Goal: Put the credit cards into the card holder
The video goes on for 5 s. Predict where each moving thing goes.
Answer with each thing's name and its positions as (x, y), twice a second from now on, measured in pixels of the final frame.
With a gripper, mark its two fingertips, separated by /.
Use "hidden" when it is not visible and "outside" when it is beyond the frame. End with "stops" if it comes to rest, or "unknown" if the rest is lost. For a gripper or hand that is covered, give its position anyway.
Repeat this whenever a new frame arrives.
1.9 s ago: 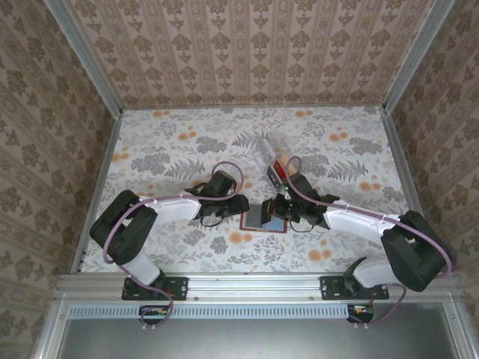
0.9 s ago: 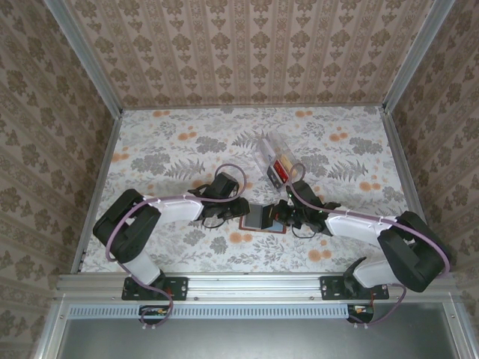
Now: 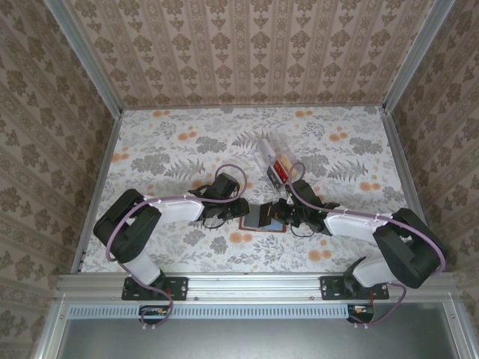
black credit card: (265, 215) (263, 213) (263, 215) (258, 215) stops
robot's left gripper: (240, 212)/(246, 210) (240, 212)/(246, 210) (240, 212)/(246, 210) (240, 212)/(246, 210) (240, 212)/(246, 210) (241, 212)/(247, 210) (240, 212)/(247, 210) (240, 211)/(247, 209) (233, 197)/(244, 193) (237, 186)/(249, 182) (239, 188)/(251, 184)
robot's right gripper: (270, 213)/(270, 213) (267, 213)/(267, 213) (268, 214)/(268, 214) (263, 215)/(263, 215) (259, 215)/(263, 217) (259, 215)/(260, 216) (260, 212)/(266, 214) (269, 209)/(277, 211) (280, 160)/(291, 160) (286, 161)/(295, 158) (289, 165)/(297, 163)

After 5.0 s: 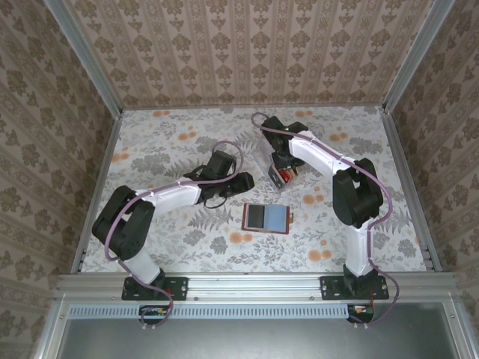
robot's right gripper: (289, 165)/(297, 163) (293, 163)/(299, 161) (295, 162)/(300, 160) (297, 160)/(299, 159) (296, 160)/(298, 159) (288, 165)/(288, 165) (281, 165)/(281, 165) (279, 165)/(282, 164) (282, 163)/(284, 163) (283, 163)/(284, 162) (285, 157)/(285, 156)

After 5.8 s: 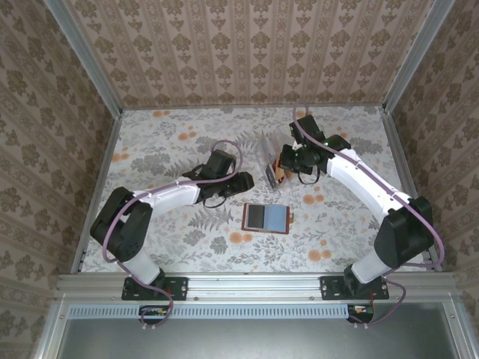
orange credit card: (280, 170) (275, 171) (270, 172) (266, 170) (265, 171) (260, 179) (258, 197) (260, 211) (261, 213) stops
robot's left gripper: (239, 188)/(251, 184) (240, 179)/(251, 173) (249, 173)/(258, 166) (257, 169)/(262, 164) (259, 167)/(262, 164) (257, 171)/(257, 171) (252, 193)/(252, 193) (256, 207)/(256, 207) stops
robot's right gripper: (283, 164)/(284, 164) (285, 175)/(285, 175) (272, 170)/(272, 171) (272, 168)/(273, 168) (271, 167)/(271, 168) (272, 174)/(275, 177) (269, 204)/(274, 206) (286, 215)/(289, 216) stops

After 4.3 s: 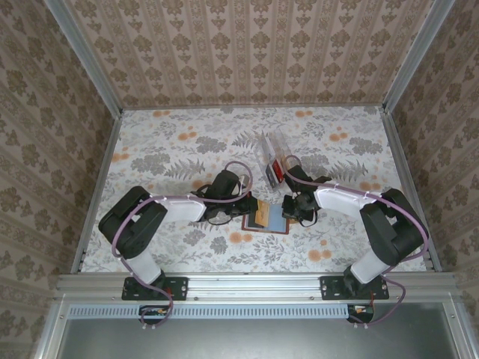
robot's left gripper: (258, 207)/(258, 207) (258, 209)/(258, 209) (256, 212)/(256, 212) (260, 209)/(260, 209) (261, 210)/(262, 209) (256, 212)/(262, 211) (261, 213)/(268, 212) (264, 213)/(272, 212) (255, 208)/(268, 206) (232, 203)/(248, 200) (236, 206)/(251, 202)

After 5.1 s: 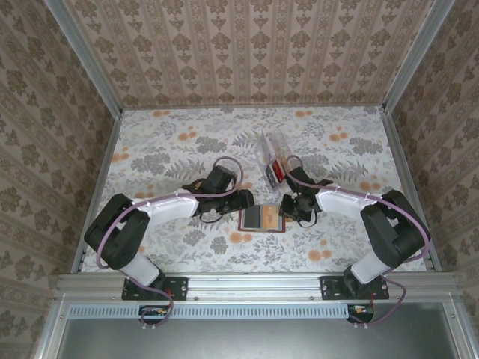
brown leather card holder: (262, 218) (262, 218) (264, 217) (270, 216) (273, 216) stops
robot's left gripper: (236, 206)/(251, 202) (237, 210)/(251, 207) (242, 208)/(250, 205) (262, 203)/(269, 200) (271, 207)/(276, 205) (271, 209)/(275, 206) (265, 209)/(273, 205) (260, 214)/(269, 212) (262, 218)/(269, 217) stops
robot's right gripper: (283, 215)/(287, 216) (283, 215)/(287, 217) (283, 215)/(287, 217) (282, 215)/(287, 216) (291, 205)/(295, 207) (279, 207)/(280, 208) (281, 215)/(281, 215) (281, 215)/(281, 215) (283, 213)/(286, 214) (295, 211)/(303, 214) (294, 215)/(299, 217)

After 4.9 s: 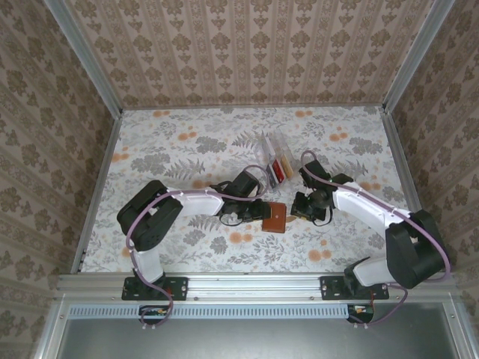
robot's right gripper: (294, 215)/(300, 216) (296, 216)/(297, 216) (286, 212)/(287, 213) (279, 216)/(280, 216) (278, 217)/(278, 217) (276, 217)/(277, 217) (274, 216)/(275, 217) (281, 215)/(281, 215) (279, 216)/(279, 216) (278, 214)/(279, 215) (277, 207)/(285, 209)

